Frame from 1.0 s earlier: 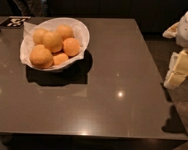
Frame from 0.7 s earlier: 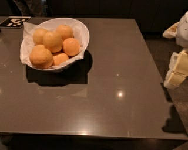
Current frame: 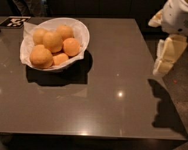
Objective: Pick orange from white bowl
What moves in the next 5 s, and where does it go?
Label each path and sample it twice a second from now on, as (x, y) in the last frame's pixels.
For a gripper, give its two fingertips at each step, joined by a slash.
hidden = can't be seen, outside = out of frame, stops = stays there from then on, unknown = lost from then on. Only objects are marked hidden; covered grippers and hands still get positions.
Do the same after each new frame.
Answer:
robot gripper: (157, 74)/(150, 24) (145, 61)/(134, 11) (139, 53)/(124, 2) (126, 46)/(113, 0) (110, 38)/(95, 0) (105, 38)/(88, 0) (91, 38)/(69, 0) (83, 39)/(60, 1) (76, 39)/(52, 1) (68, 43)/(47, 12) (65, 46)/(45, 17)

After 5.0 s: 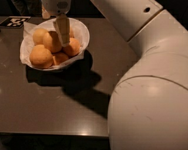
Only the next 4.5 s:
yellowish orange: (53, 42) (53, 42) (53, 42) (53, 42) (53, 42) (53, 42) (53, 42) (57, 38) (61, 34) (60, 33)
robot gripper: (65, 46)/(45, 17) (62, 45)/(45, 22) (60, 45)/(45, 26) (59, 48)/(45, 29) (59, 50)/(45, 31) (58, 50)/(46, 33) (57, 51)/(47, 35) (61, 49)/(50, 29) (65, 47)/(54, 24) (65, 47)/(53, 22)

